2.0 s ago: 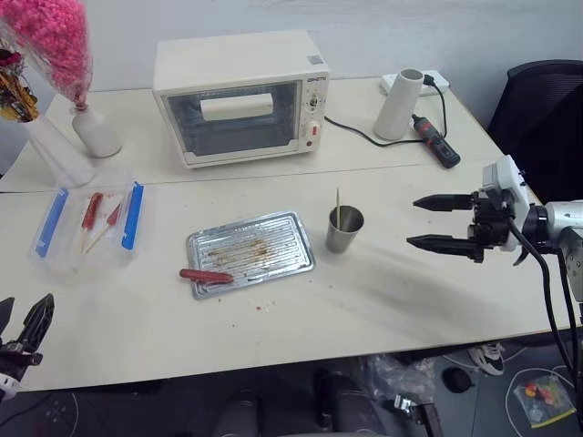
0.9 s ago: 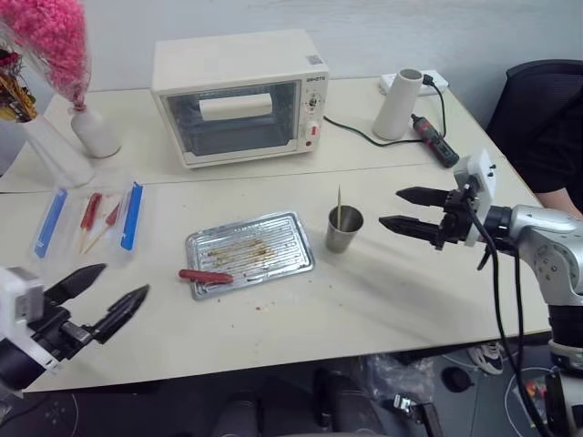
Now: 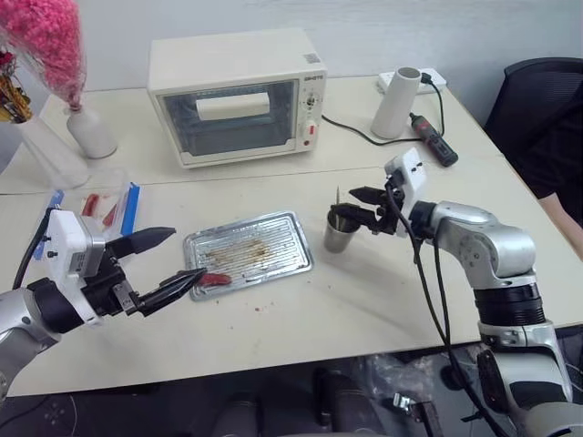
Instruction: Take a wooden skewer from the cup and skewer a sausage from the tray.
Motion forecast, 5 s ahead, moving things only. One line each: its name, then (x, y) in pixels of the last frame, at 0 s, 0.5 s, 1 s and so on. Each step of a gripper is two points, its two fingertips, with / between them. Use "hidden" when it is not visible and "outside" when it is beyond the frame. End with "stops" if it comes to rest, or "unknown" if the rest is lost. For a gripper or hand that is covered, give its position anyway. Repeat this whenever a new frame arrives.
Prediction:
wooden skewer: (338, 218) (343, 218) (343, 218) (355, 127) (279, 143) (274, 141) (271, 138) (273, 132) (272, 133) (220, 167) (143, 213)
left gripper: (176, 230)/(207, 269) (173, 225)/(205, 263) (180, 219)/(211, 256) (210, 213)/(239, 250) (239, 162)/(273, 197) (249, 140)/(284, 171) (253, 142)/(276, 159) (259, 137)/(275, 148) (262, 138)/(266, 142) (209, 170)/(212, 175) (130, 217)/(134, 221)
right gripper: (349, 191)/(330, 208) (334, 198)/(330, 203) (335, 194)/(332, 197) (355, 83)/(353, 86) (291, 98)/(289, 102) (286, 102)/(284, 106) (283, 99)/(281, 103) (287, 93)/(284, 96) (288, 92)/(285, 96) (303, 113)/(300, 117) (241, 195)/(239, 215)

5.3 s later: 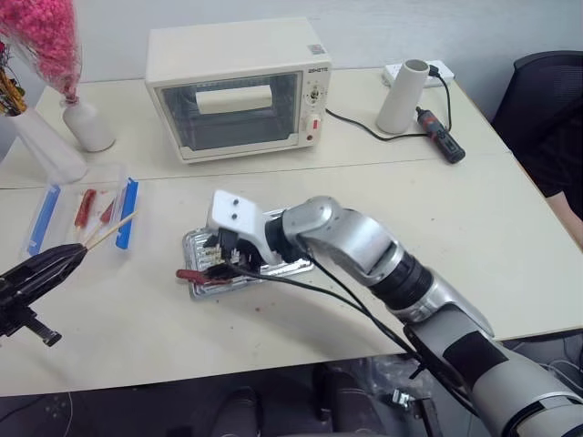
wooden skewer: (97, 241) (90, 229) (87, 221) (91, 221) (170, 240) (215, 259) (226, 262) (230, 255) (233, 249) stops
red sausage: (204, 277) (200, 279) (195, 281) (193, 279) (275, 254) (313, 244) stops
left gripper: (83, 245)/(87, 249) (73, 236)/(77, 241) (69, 229)/(73, 233) (77, 226)/(81, 230) (153, 239)/(155, 245) (197, 255)/(198, 262) (209, 257)/(210, 264) (212, 251)/(212, 257) (214, 245)/(214, 251) stops
right gripper: (203, 244)/(202, 274) (202, 262)/(199, 284) (200, 277)/(199, 287) (200, 274)/(198, 284) (276, 249)/(278, 260) (312, 239)/(315, 250) (316, 238)/(319, 250) (314, 238)/(317, 250) stops

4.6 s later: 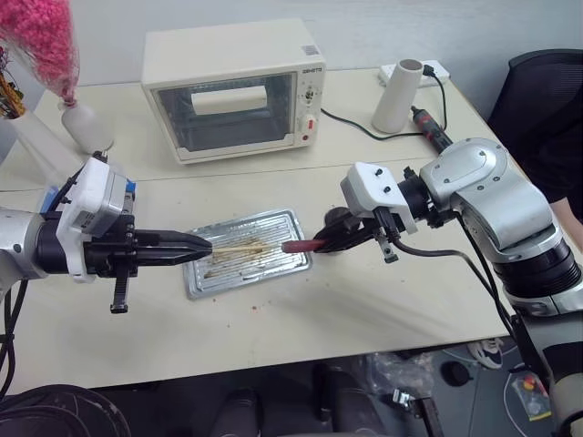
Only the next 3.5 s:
wooden skewer: (231, 249) (230, 247) (239, 246) (248, 245) (142, 218) (79, 204) (95, 229) (80, 233)
red sausage: (312, 245) (312, 243) (305, 244) (298, 244) (178, 198) (103, 179) (103, 206) (93, 208)
left gripper: (212, 245)/(212, 251) (211, 242)/(211, 249) (220, 242)/(220, 248) (230, 241)/(230, 247) (128, 219)/(131, 224) (71, 208)/(76, 211) (59, 215)/(81, 222) (0, 257)/(16, 260)
right gripper: (312, 239)/(314, 252) (312, 238)/(313, 250) (302, 237)/(305, 251) (291, 237)/(296, 252) (306, 183)/(309, 225) (315, 154)/(314, 200) (319, 147)/(315, 196) (330, 146)/(328, 192)

